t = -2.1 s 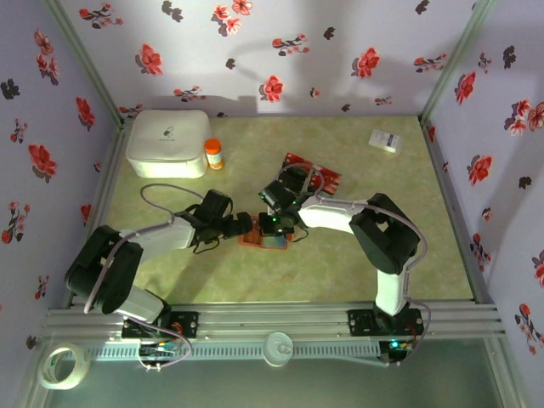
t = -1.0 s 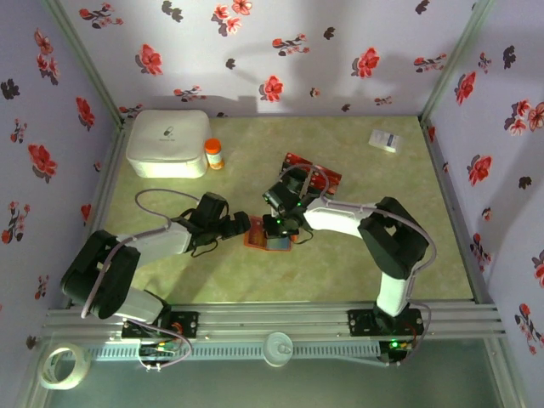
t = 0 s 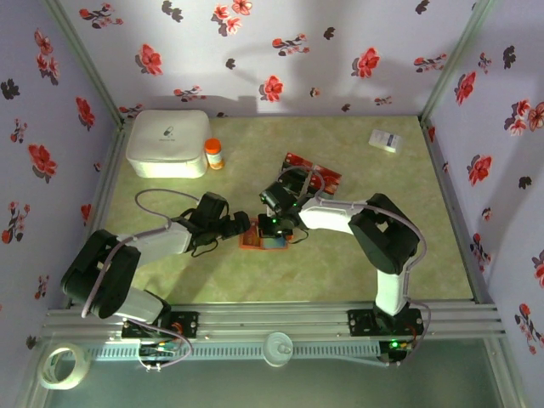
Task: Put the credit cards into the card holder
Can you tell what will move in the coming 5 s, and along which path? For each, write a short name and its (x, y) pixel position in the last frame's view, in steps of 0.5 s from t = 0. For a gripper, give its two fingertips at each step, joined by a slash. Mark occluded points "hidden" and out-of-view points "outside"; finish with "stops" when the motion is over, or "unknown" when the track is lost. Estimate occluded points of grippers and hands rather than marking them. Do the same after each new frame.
robot's left gripper: (218, 234)/(244, 225) (219, 234)/(244, 225) (205, 237)/(233, 229) (232, 224)/(261, 222) (237, 230)/(266, 231) (240, 234)/(268, 236) (240, 234)/(264, 237) (240, 234)/(263, 237) (238, 235)/(265, 237) (236, 225)/(265, 226) (237, 222)/(267, 222)
robot's right gripper: (262, 234)/(262, 234) (261, 234)/(262, 234) (273, 222)/(275, 222) (280, 221)/(282, 221) (281, 224)/(282, 224) (275, 225)/(276, 226) (274, 225)/(277, 225) (275, 226)/(283, 227) (280, 222)/(290, 225) (283, 237)/(295, 238) (293, 235)/(294, 235)

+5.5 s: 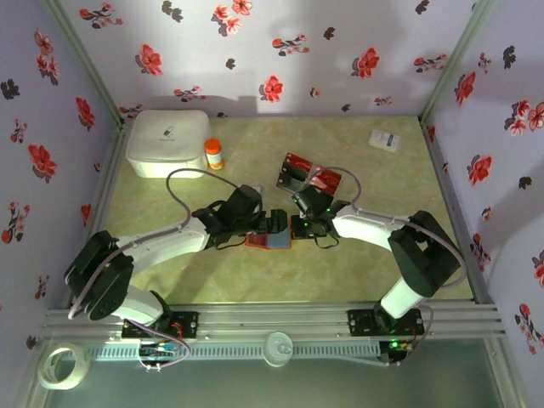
robot's left gripper: (257, 221)/(284, 220) (259, 227)/(285, 224) (253, 236)/(279, 234) (253, 235)/(279, 234) (252, 235)/(278, 234) (250, 234)/(277, 234) (247, 235)/(274, 235) (248, 235)/(270, 235) (249, 234)/(265, 234) stops
robot's right gripper: (297, 231)/(298, 231) (297, 232)/(298, 232) (297, 233)/(300, 233) (292, 219)/(297, 220) (284, 217)/(286, 217) (285, 225)/(286, 225) (283, 224)/(283, 224) (276, 223)/(277, 223) (273, 221)/(279, 222) stops

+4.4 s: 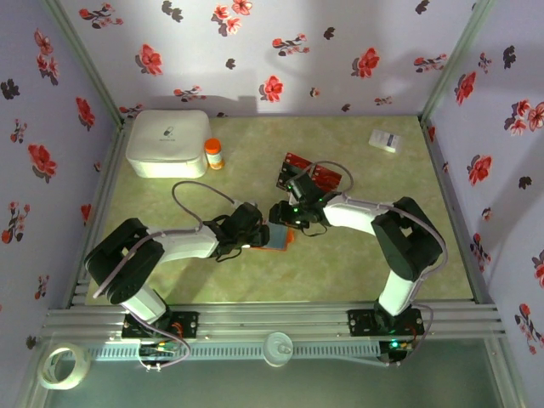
robot's left gripper: (249, 234)/(265, 234) (249, 234)/(265, 234) (242, 233)/(268, 233) (224, 223)/(253, 220) (213, 227)/(241, 221) (214, 230)/(242, 225) (216, 232)/(244, 227) (217, 235)/(245, 230) stops
robot's right gripper: (272, 219)/(283, 222) (271, 220)/(282, 224) (263, 214)/(273, 219) (246, 213)/(257, 218) (241, 220)/(252, 225) (243, 222)/(254, 227) (249, 219)/(259, 225) (251, 224)/(257, 227) (250, 223)/(256, 227) (263, 207)/(272, 211) (303, 195)/(316, 194)

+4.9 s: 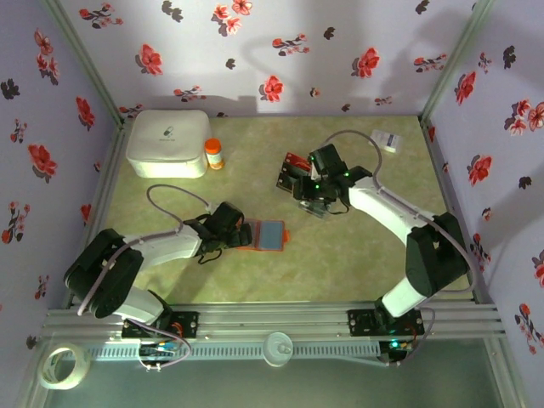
black credit card: (316, 201) (316, 201) (316, 201) (316, 201) (316, 201) (313, 202) (303, 199) (287, 206) (275, 214) (264, 223) (265, 225)
robot's right gripper: (297, 193)/(310, 194) (311, 199)/(322, 195) (313, 200)/(319, 197) (315, 202)/(320, 199) (313, 203)/(317, 200) (313, 200)/(314, 200) (308, 197)/(308, 197) (293, 201)/(294, 201) (271, 225)/(271, 225) stops

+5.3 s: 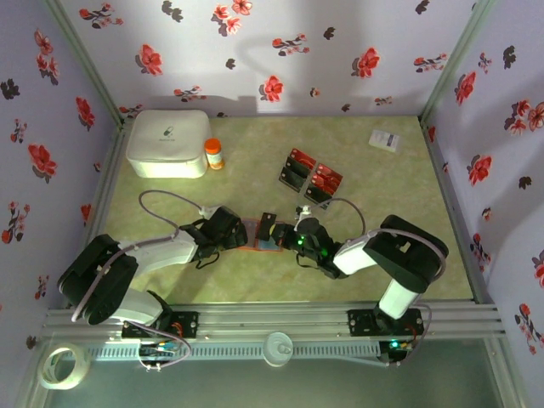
black credit card: (266, 226) (265, 227) (264, 229) (264, 234) (263, 235) (260, 235) stops
robot's right gripper: (273, 229)/(273, 229) (271, 230)/(271, 230) (270, 231)/(270, 231) (273, 237)/(273, 237) (270, 237)/(270, 237) (268, 238)/(268, 238) stops

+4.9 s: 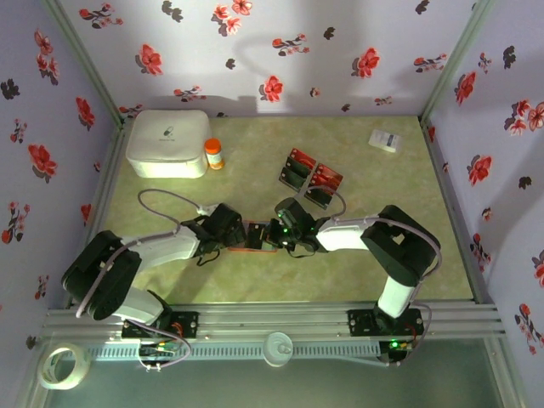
black credit card: (256, 236) (256, 236) (256, 236) (254, 236) (249, 234) (247, 234) (247, 234) (246, 234) (246, 233) (246, 233) (238, 233)
robot's left gripper: (208, 240)/(236, 231) (205, 239)/(233, 230) (205, 239)/(233, 230) (205, 240)/(232, 231) (204, 240)/(232, 231) (193, 238)/(220, 226) (185, 240)/(212, 228) stops
robot's right gripper: (264, 238)/(264, 238) (265, 238)/(265, 238) (265, 237)/(265, 238) (264, 237)/(264, 237) (257, 235)/(257, 235) (256, 235)/(257, 235) (256, 235)/(257, 235) (255, 233)/(256, 233) (250, 233)/(256, 235) (252, 226)/(257, 227) (242, 229)/(246, 229)

